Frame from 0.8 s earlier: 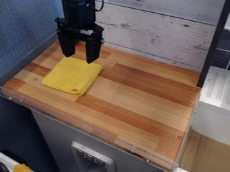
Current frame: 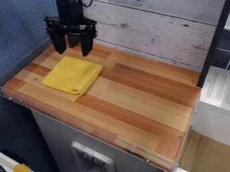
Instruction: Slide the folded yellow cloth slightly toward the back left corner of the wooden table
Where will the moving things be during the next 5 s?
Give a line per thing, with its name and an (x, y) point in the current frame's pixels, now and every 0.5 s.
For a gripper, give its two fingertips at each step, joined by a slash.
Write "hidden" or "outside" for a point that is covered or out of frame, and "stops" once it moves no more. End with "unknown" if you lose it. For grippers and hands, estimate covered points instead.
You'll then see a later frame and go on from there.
folded yellow cloth: (73, 75) (73, 75) (73, 75) (73, 75) (77, 73) (71, 70) (68, 68) (66, 68) stops
black robot gripper: (61, 53)/(85, 55) (66, 60)/(78, 61) (68, 70)/(72, 70) (72, 77)/(76, 77) (75, 75)/(79, 75) (69, 72)/(72, 72) (69, 63)/(75, 65) (77, 45)/(93, 49) (94, 31)/(116, 36) (118, 23)/(141, 28) (123, 23)/(146, 28)

